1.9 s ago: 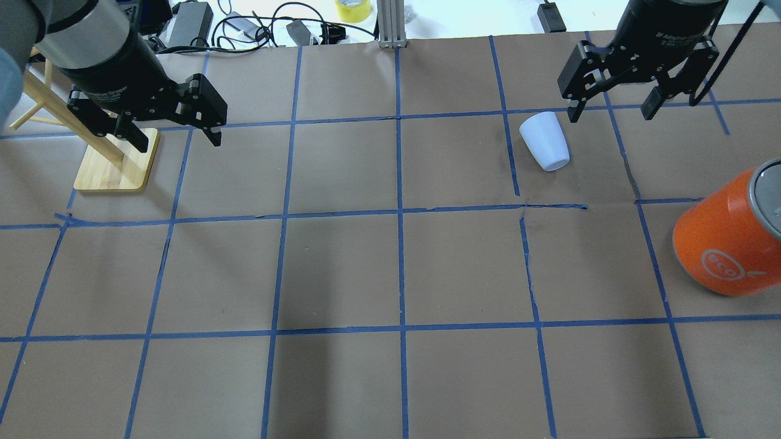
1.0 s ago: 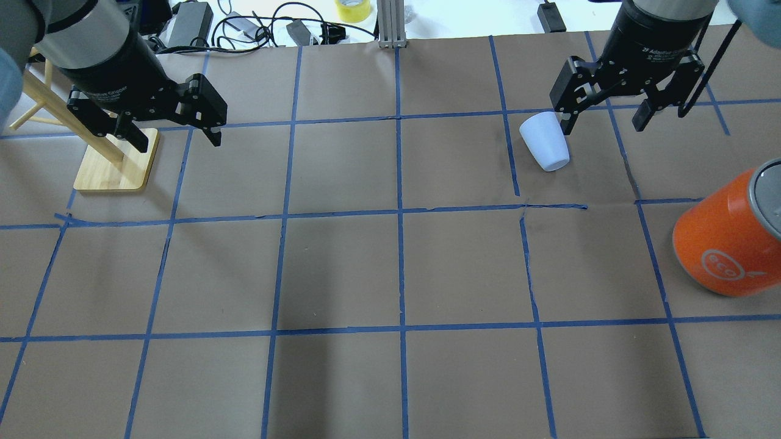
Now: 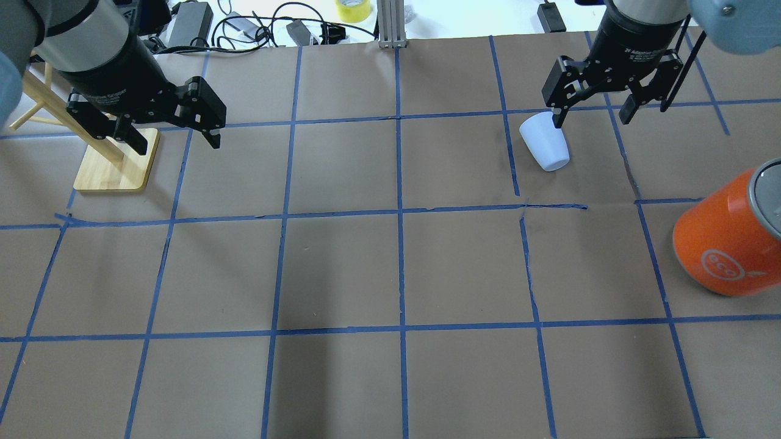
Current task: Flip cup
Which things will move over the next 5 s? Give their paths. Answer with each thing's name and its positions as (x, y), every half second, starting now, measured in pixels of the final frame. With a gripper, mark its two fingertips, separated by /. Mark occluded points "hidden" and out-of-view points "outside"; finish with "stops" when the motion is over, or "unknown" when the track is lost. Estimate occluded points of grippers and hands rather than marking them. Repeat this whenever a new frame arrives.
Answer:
robot's right gripper: (553, 118)/(613, 115) (540, 105)/(593, 100) (530, 101)/(576, 92) (525, 109)/(567, 97) (532, 128)/(570, 118) (528, 142)/(565, 133) (528, 137)/(562, 129) (504, 116)/(537, 105) (432, 126)/(459, 104) (383, 159)/(390, 127) (351, 184)/(346, 151)

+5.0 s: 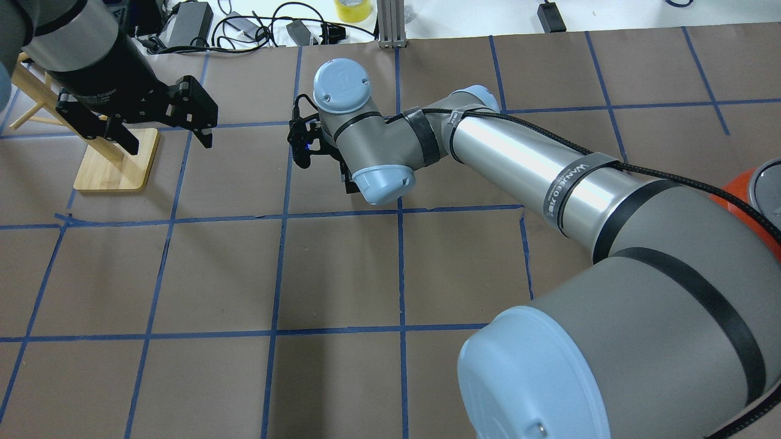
robot's left gripper: (140, 149)/(207, 142) (138, 149)/(205, 142) (131, 150)/(200, 144) (125, 144)/(195, 138) (132, 130)/(199, 121) (144, 127)/(209, 115) (187, 142)/(242, 131) (237, 160)/(279, 146) (288, 180)/(320, 163) (312, 185)/(336, 169) (343, 170)/(344, 168)
robot's right gripper: (353, 183)/(348, 149) (344, 195)/(335, 163) (344, 198)/(335, 167) (342, 202)/(335, 171) (333, 204)/(326, 168) (335, 181)/(333, 140) (410, 132)/(420, 92) (435, 120)/(474, 100) (452, 118)/(498, 112) (457, 116)/(504, 112) (470, 92)/(522, 94)

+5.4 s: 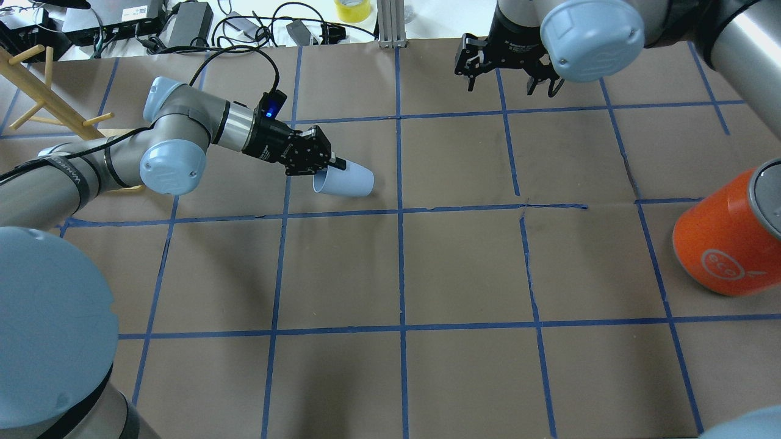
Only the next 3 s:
pale blue cup: (343, 178) (278, 128) (225, 138) stops
robot's left gripper: (334, 141)/(335, 140) (269, 106)/(271, 106) (237, 135)/(239, 135) (232, 141)/(246, 143) (235, 125)/(279, 134) (202, 111)/(260, 124) (187, 144)/(248, 159)
robot's right gripper: (483, 90)/(536, 97) (517, 107)/(573, 115) (530, 106)/(596, 116) (535, 124)/(604, 130) (543, 150)/(608, 150) (548, 147)/(613, 147) (550, 150)/(616, 149)

